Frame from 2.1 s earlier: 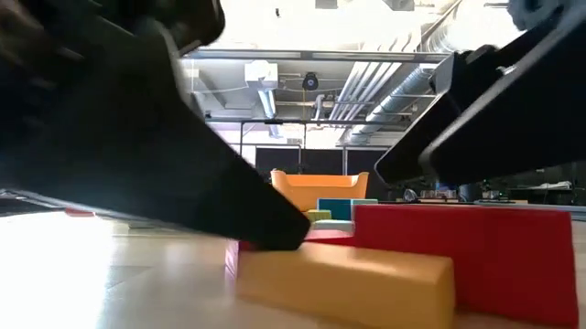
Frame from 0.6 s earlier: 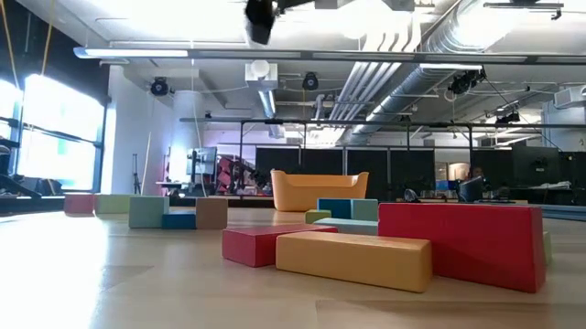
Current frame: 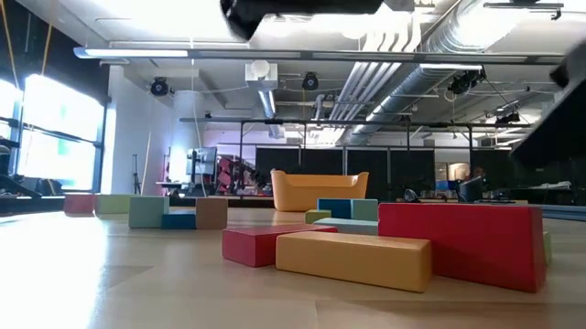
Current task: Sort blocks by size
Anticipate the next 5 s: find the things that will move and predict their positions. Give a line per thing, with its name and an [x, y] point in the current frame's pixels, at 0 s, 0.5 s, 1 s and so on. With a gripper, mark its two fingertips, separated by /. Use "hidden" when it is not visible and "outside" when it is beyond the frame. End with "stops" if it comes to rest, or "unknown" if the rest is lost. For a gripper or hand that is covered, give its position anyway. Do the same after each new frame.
large red block: [462, 245] [462, 245] [462, 245] [462, 245] [462, 245] [462, 245] [462, 245] [460, 245] [448, 245] stops
flat light blue block: [353, 229] [353, 229] [353, 229] [353, 229] [353, 229] [353, 229] [353, 229] [348, 229] [335, 229] stops
robot's left gripper: [373, 9]/[378, 1] [339, 72]/[343, 67] [340, 65]/[338, 59] [393, 69]/[408, 38] [432, 106]/[467, 87] [436, 122]/[478, 92] [409, 199]/[477, 178] [398, 226]/[466, 214] [386, 232]/[423, 231] [401, 126]/[413, 126] outside
robot's right gripper: outside/[515, 164] [528, 201]/[481, 203] outside/[536, 78] outside/[579, 79] outside outside outside outside outside outside outside

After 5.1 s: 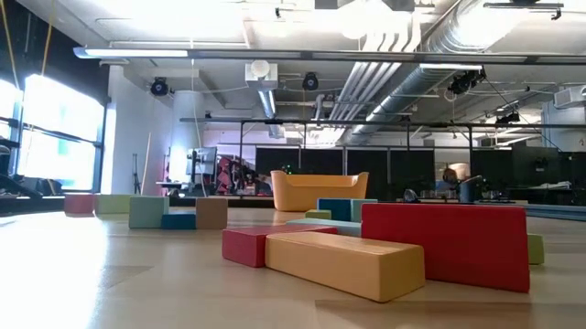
robot's left gripper: outside outside outside outside outside [248, 92]/[260, 63] [283, 127]/[291, 109] [258, 148]/[269, 139] [285, 88]/[294, 71] [285, 80]/[293, 61] [226, 130]/[243, 126]
robot's right gripper: outside outside outside outside outside [401, 76]/[375, 82] [364, 126]/[366, 138] [354, 145]/[367, 151] [327, 126]/[337, 132] [343, 165]/[341, 169] [336, 153]/[332, 153]

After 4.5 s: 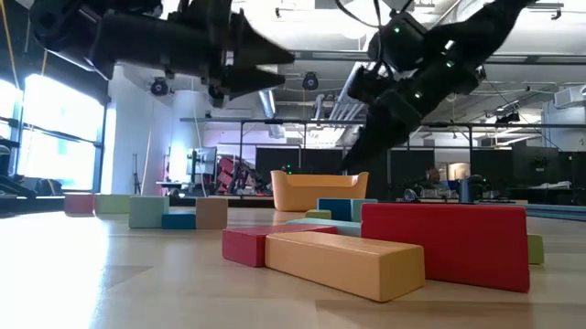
small flat olive green block: [319, 217] [319, 217] [319, 217] [315, 216] [288, 213] [262, 211] [265, 209] [273, 204] [282, 199] [295, 157] [300, 118]
robot's left gripper: [285, 80]/[293, 61] [226, 130]/[243, 126] [214, 132]/[227, 130] [271, 125]/[283, 125] [235, 97]/[247, 98] [211, 120]/[226, 119] [249, 175]/[271, 176] [261, 213]/[280, 216] [268, 215]/[275, 216] [285, 155]/[289, 156] [294, 104]/[297, 104]
robot's right gripper: [343, 165]/[341, 169] [336, 153]/[332, 153] [339, 146]/[330, 148] [318, 200]/[314, 200] [267, 203]/[267, 203] [309, 125]/[309, 125] [370, 124]/[370, 124] [363, 124]/[364, 124] [363, 133]/[363, 133] [358, 125]/[357, 127] [319, 88]/[311, 93]

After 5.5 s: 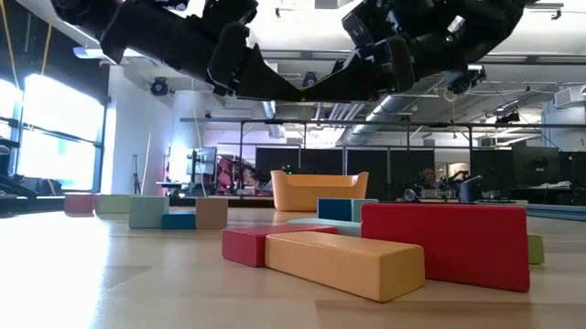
small flat olive green block: [302, 95] [304, 110] [323, 131] hidden hidden hidden hidden hidden hidden hidden hidden
dark blue block: [336, 209] [336, 209] [336, 209] [336, 209] [336, 209] [336, 209] [336, 209] [336, 209] [336, 209] [336, 209] [337, 179]
robot's left gripper: [296, 98]/[299, 98] [266, 123]/[274, 128] [236, 136]/[245, 145] [234, 131]/[243, 140] [229, 124]/[239, 131] [244, 95]/[252, 97] outside [318, 78]/[325, 70] [305, 185]/[314, 186] [325, 212]/[334, 216] [331, 209]/[333, 211]
robot's right gripper: [305, 95]/[299, 97] [315, 124]/[319, 125] [330, 152]/[336, 152] [327, 188]/[333, 186] [340, 165]/[349, 161] [366, 95]/[358, 102] [401, 50]/[384, 64] [398, 108]/[381, 118] [386, 123]/[377, 135] [390, 130]/[384, 146] [383, 158]/[375, 163]

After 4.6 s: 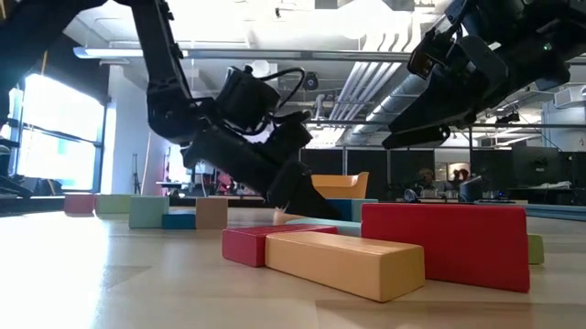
dark blue block: [336, 209] [338, 171] [339, 133] [339, 123] [378, 120] [535, 77] hidden hidden hidden hidden hidden
robot's left gripper: [330, 215]/[338, 219] [329, 193]/[332, 194] [326, 130]/[328, 132] [334, 116]/[335, 118] [306, 131]/[309, 138] [297, 138]/[301, 145] stops
robot's right gripper: [390, 131]/[384, 146] [372, 158]/[367, 160] [353, 130]/[351, 133] [349, 111]/[345, 115] [365, 136]/[363, 136] outside outside outside outside outside outside

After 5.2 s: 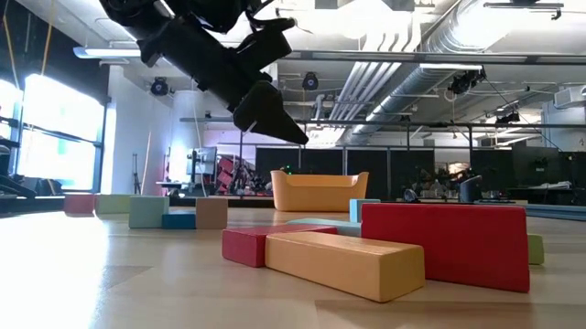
robot's left gripper: [301, 133]/[305, 139] [301, 134]/[305, 140] [301, 134]/[305, 140] [302, 132]/[307, 137] [302, 132]/[307, 137] [302, 132]/[307, 138] [302, 132]/[307, 138] [302, 132]/[307, 138] [306, 126]/[311, 131] [310, 117]/[317, 122] [311, 104]/[319, 104]
robot's right gripper: outside outside outside outside outside outside outside outside [549, 78]/[548, 91] [442, 190]/[448, 190] [373, 161]/[369, 162]

